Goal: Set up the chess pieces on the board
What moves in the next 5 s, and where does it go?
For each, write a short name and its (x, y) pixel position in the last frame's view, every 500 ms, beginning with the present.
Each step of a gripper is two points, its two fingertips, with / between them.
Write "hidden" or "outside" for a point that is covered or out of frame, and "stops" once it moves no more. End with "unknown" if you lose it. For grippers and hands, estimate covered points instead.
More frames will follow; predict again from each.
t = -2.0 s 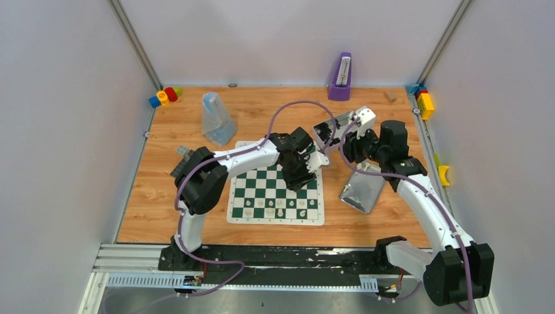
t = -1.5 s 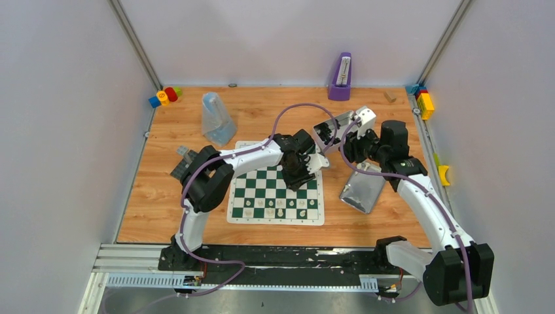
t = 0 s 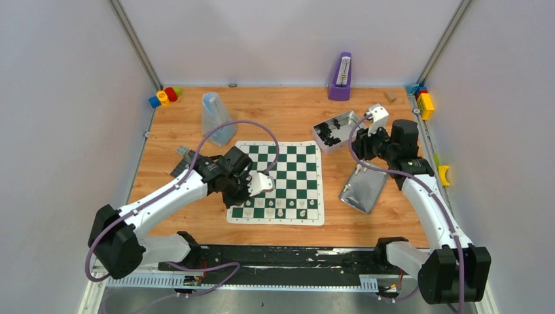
robot's left gripper: (240, 202)/(240, 204) (237, 209)/(237, 211) (238, 210)/(239, 212) (238, 209)/(239, 215) (235, 190)/(239, 209) (241, 178)/(246, 197) stops
robot's right gripper: (350, 144)/(357, 141) (350, 145)/(356, 142) (351, 145)/(357, 142) (351, 145)/(358, 142) (362, 156)/(368, 154) (356, 174)/(362, 172) (359, 169)/(364, 168) (363, 172)/(368, 171) (363, 170)/(368, 170) (366, 169)/(369, 169) (372, 169)/(372, 168)

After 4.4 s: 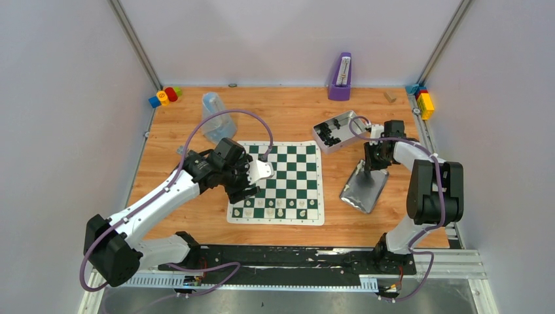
robot's left gripper: (243, 179)/(248, 198) (244, 178)/(249, 197) (247, 176)/(252, 195) (248, 175)/(253, 195) (248, 175)/(253, 195) (245, 170)/(252, 188) (256, 156)/(266, 167) (277, 151)/(285, 153) (284, 151)/(289, 149) (288, 152)/(293, 150) (291, 152)/(294, 151)
robot's right gripper: (366, 169)/(369, 169) (372, 169)/(372, 169) (368, 171)/(372, 169) (367, 169)/(371, 167) (368, 166)/(370, 166) (362, 169)/(363, 168) (310, 168)/(310, 166) (294, 162)/(295, 160) (293, 160)/(294, 158) stops

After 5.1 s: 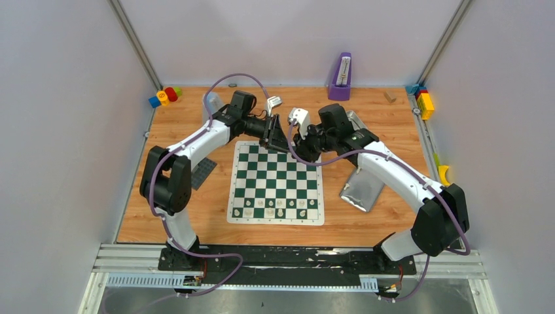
robot's left gripper: (291, 152)/(294, 151) (292, 151)/(294, 151) (289, 151)/(290, 150) (287, 139)/(287, 139) (287, 138)/(286, 137) (287, 139)/(286, 138) (287, 138)/(286, 138) (287, 138)/(286, 138) (287, 138)/(286, 138) (286, 142)/(286, 142) (287, 147)/(287, 147)
robot's right gripper: (293, 156)/(294, 154) (293, 156)/(294, 154) (299, 149)/(304, 142) (299, 153)/(301, 147) (297, 153)/(298, 148) (295, 146)/(295, 142) stops

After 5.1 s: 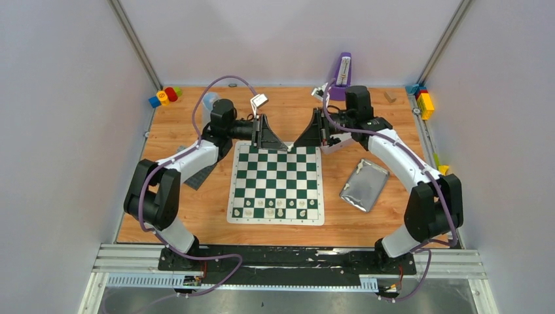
white chess piece: (290, 147) (294, 152) (301, 168) (304, 191) (305, 200) hidden hidden hidden hidden hidden (291, 213)
robot's left gripper: (287, 148)/(287, 148) (285, 151)/(285, 151) (267, 145)/(272, 150) (229, 146)/(244, 161) (216, 151)/(234, 168) stops
robot's right gripper: (294, 144)/(294, 143) (298, 145)/(298, 144) (305, 164)/(305, 163) (302, 194)/(303, 193) (306, 201)/(306, 199) (302, 210)/(302, 208) (295, 213)/(295, 212) (291, 210)/(291, 208) stops

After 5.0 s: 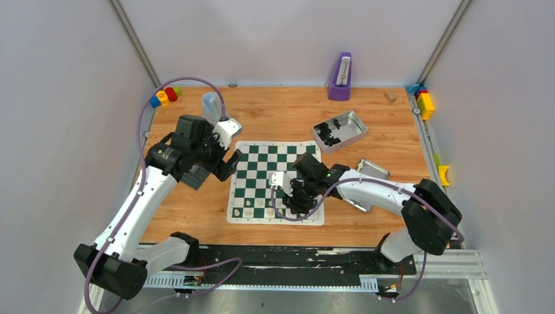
white chess piece: (360, 167) hidden hidden hidden hidden hidden hidden hidden hidden (293, 156) (292, 156)
robot's left gripper: (217, 152)/(235, 170) (217, 152)/(235, 170) (219, 153)/(237, 170) (219, 153)/(236, 170) (220, 153)/(237, 171) (220, 153)/(237, 171) (220, 153)/(237, 171) (223, 154)/(239, 172) (248, 147)/(259, 164) (281, 145)/(289, 150) (291, 153)/(295, 154)
robot's right gripper: (292, 213)/(292, 205) (318, 176)/(323, 169) (358, 168)/(364, 167) (357, 170)/(363, 170) (356, 169)/(362, 169) (358, 168)/(362, 168) (361, 167)/(365, 167) (366, 169)/(368, 168) (343, 169)/(345, 168) (299, 161)/(300, 159) (294, 158)/(294, 156)

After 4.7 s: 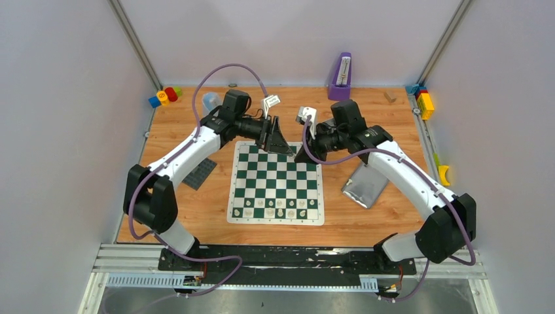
robot's right gripper: (295, 160)/(296, 158) (294, 158)/(294, 156) (294, 158)/(294, 156) (294, 159)/(296, 154) (301, 150)/(303, 142) (300, 154)/(300, 148) (298, 152)/(297, 148) (294, 151)/(293, 149) stops

